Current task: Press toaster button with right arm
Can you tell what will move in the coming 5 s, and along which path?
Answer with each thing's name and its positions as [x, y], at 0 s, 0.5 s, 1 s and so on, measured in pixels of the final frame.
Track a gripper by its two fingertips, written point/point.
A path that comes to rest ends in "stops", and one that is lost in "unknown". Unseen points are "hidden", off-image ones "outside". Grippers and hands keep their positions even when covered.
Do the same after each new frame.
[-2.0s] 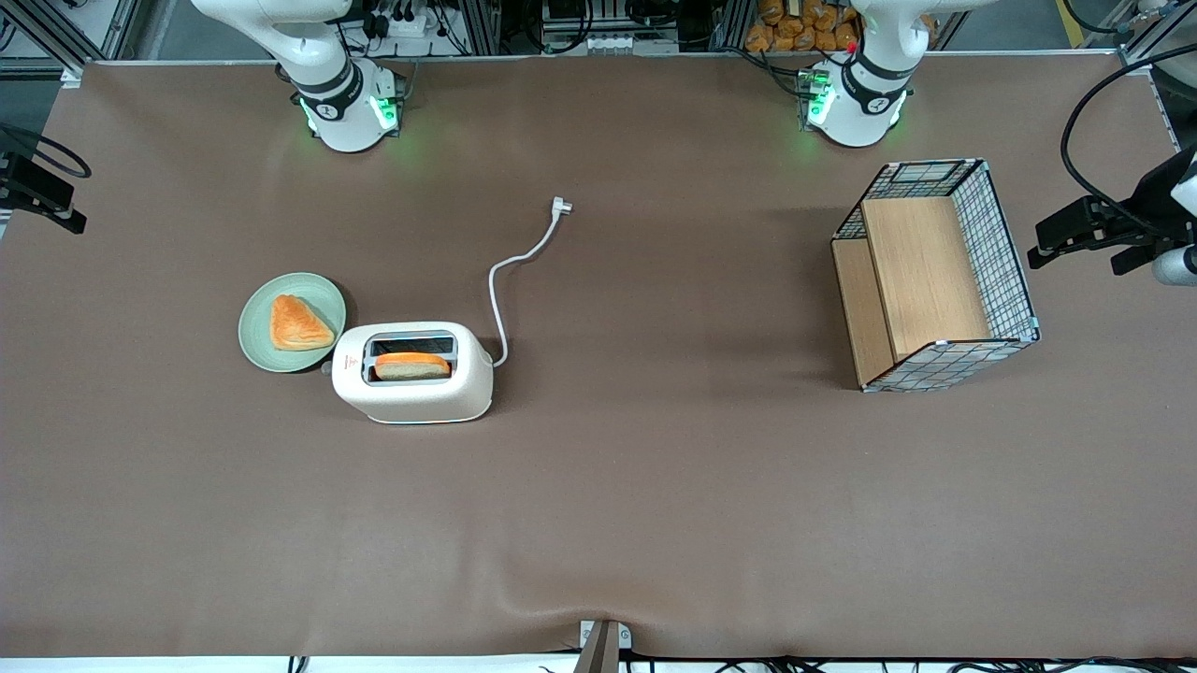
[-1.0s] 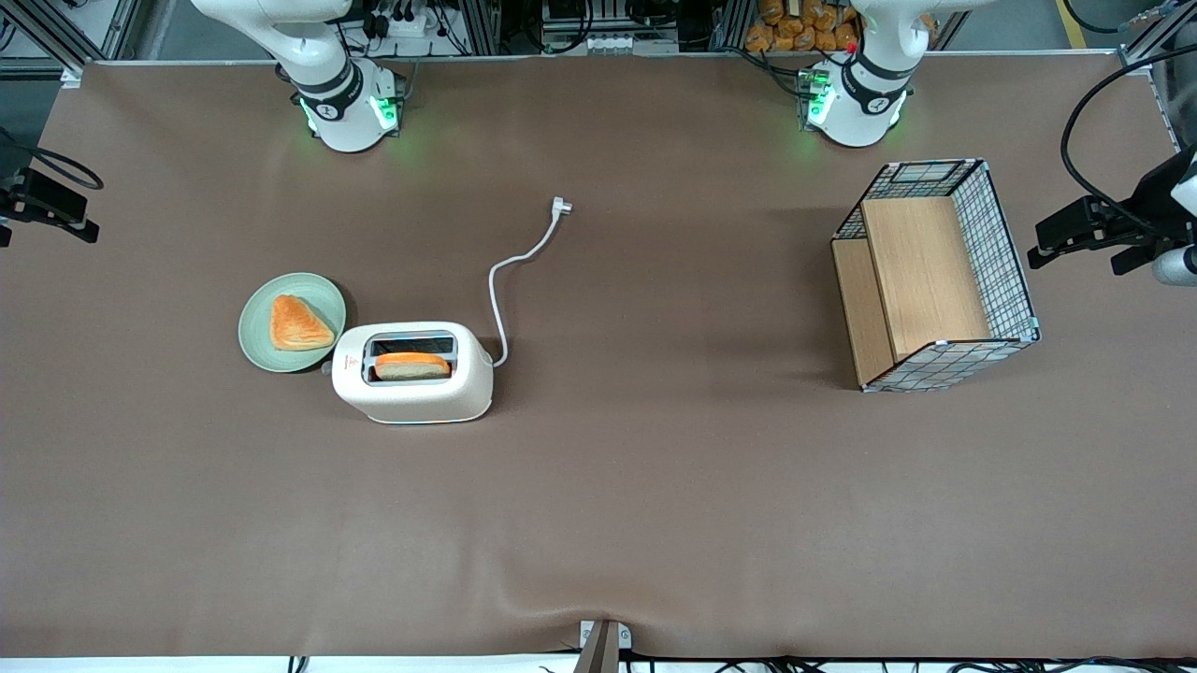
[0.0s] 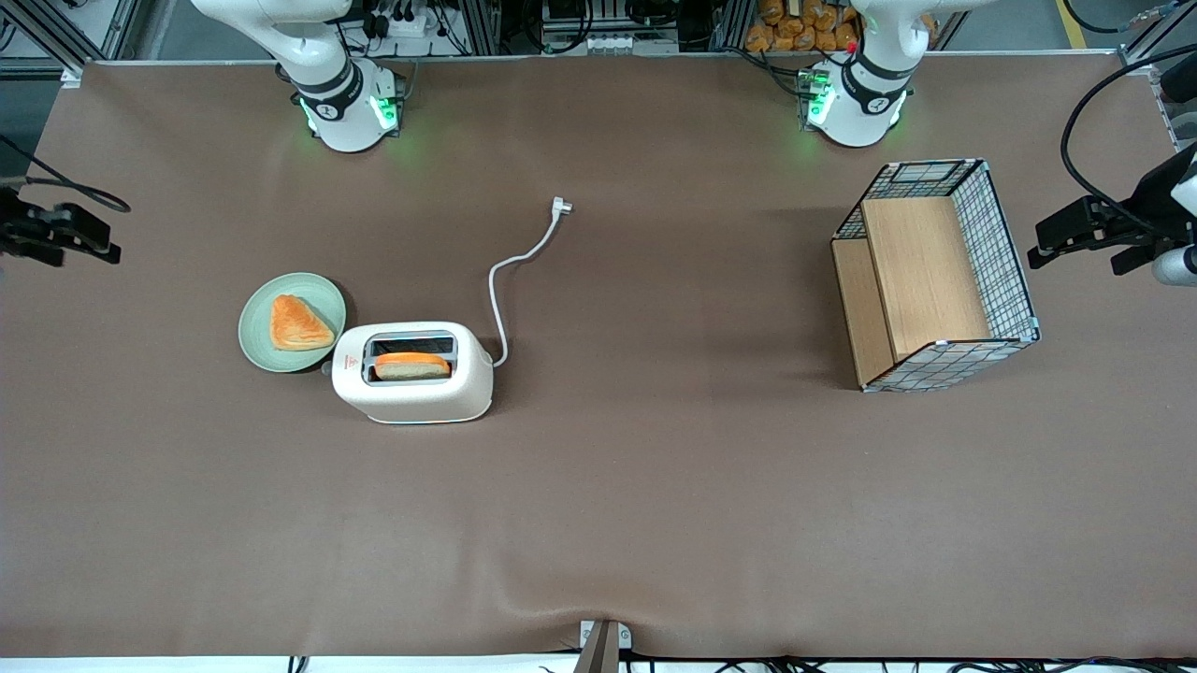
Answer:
gripper: [63, 259]/[118, 255] [164, 295]/[165, 295] [220, 336]/[221, 335] [250, 348]/[251, 348] [272, 357]/[273, 357] [287, 367]/[287, 367] [296, 370]/[296, 370] [303, 370]/[303, 370] [308, 370]/[309, 370] [316, 368]/[316, 368] [323, 364]/[324, 364]

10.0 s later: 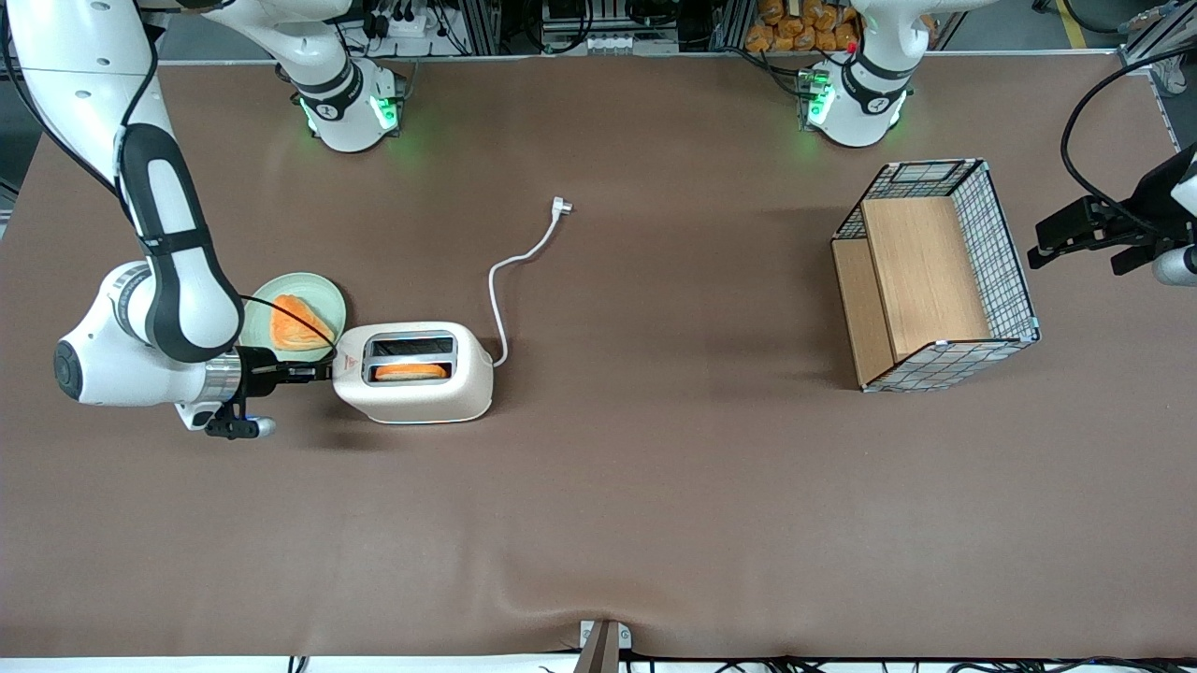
gripper: [337, 372]/[338, 372] [336, 374]/[337, 374] [333, 372]/[334, 372] [316, 365]/[316, 365] [257, 362]/[279, 358] [158, 360]/[214, 346] [82, 340]/[150, 326] [22, 270]/[99, 262] [39, 228]/[115, 221] [18, 233]/[99, 229] [19, 234]/[101, 229]

